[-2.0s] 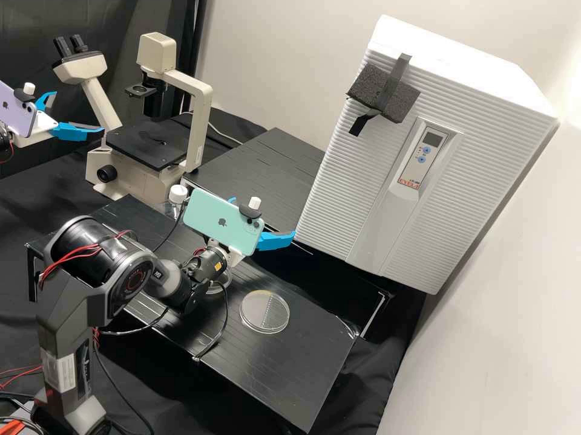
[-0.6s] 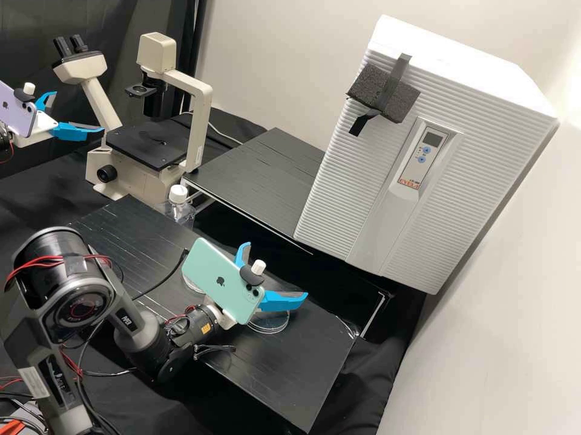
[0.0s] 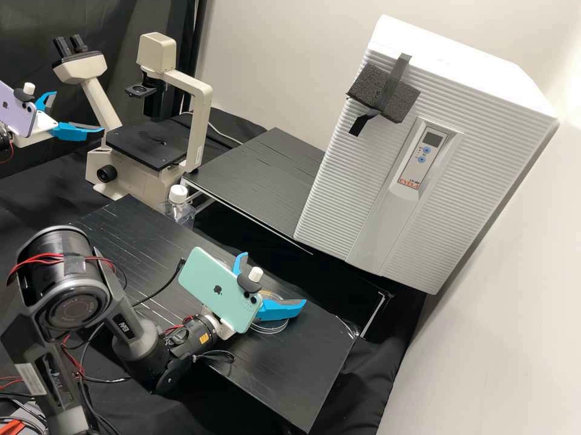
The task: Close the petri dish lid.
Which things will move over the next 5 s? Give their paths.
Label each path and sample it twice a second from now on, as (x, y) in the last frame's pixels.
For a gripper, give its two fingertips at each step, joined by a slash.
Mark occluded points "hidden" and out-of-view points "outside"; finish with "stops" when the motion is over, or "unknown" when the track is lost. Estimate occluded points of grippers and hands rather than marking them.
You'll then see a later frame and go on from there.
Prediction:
clear petri dish lid: (265, 312) (264, 314) (264, 315) (264, 315) (264, 315) (264, 315) (264, 315) (265, 314) (263, 309) (259, 302) (246, 285)
robot's right gripper: (300, 305)/(247, 260) (298, 315)/(245, 268) (296, 319)/(243, 271) (301, 320)/(248, 268) (303, 338)/(253, 284) (301, 336)/(249, 284) (295, 330)/(247, 287) (292, 324)/(254, 289) (293, 324)/(255, 289) (296, 329)/(245, 277) (281, 284)/(238, 250)

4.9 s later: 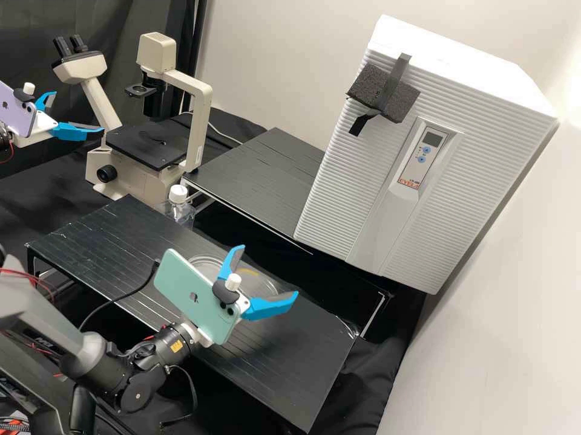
clear petri dish lid: (253, 289) (220, 268) (193, 251) (193, 251) (199, 255) (206, 262) (212, 269) (214, 275) (211, 279) stops
robot's right gripper: (286, 294)/(245, 257) (256, 264)/(208, 240) (230, 242)/(176, 223) (229, 241)/(177, 222) (235, 244)/(186, 224) (247, 255)/(200, 233) (251, 261)/(205, 238) (252, 266)/(204, 245) (255, 274)/(187, 248) stops

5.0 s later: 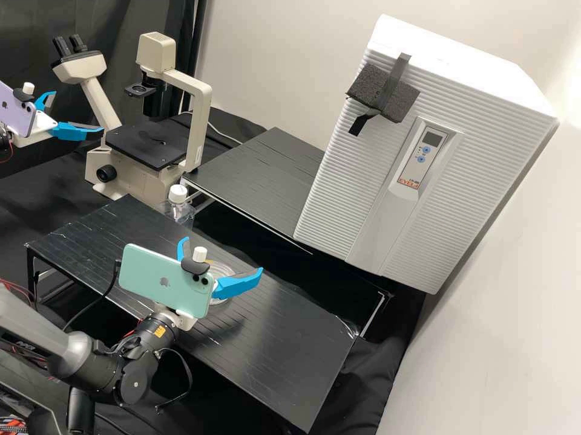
robot's right gripper: (258, 275)/(189, 246) (256, 282)/(188, 255) (249, 288)/(180, 264) (242, 287)/(193, 268) (242, 286)/(192, 268) (242, 286)/(192, 268) (249, 292)/(181, 266) (251, 289)/(182, 264) (252, 302)/(186, 273) (245, 297)/(197, 276) (242, 296)/(194, 275)

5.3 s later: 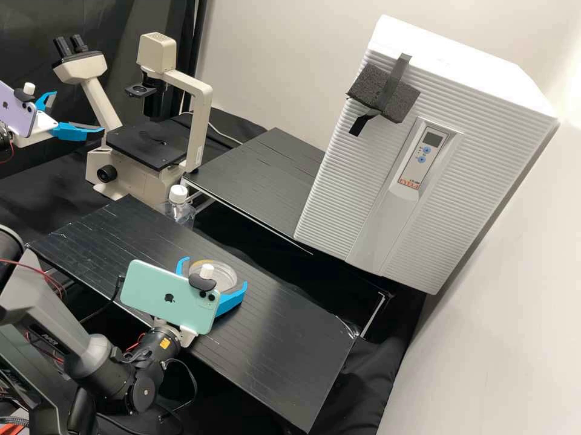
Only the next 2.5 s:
robot's right gripper: (241, 292)/(192, 271) (248, 295)/(180, 266) (248, 285)/(179, 261) (261, 290)/(195, 258) (266, 308)/(204, 267) (271, 308)/(210, 266)

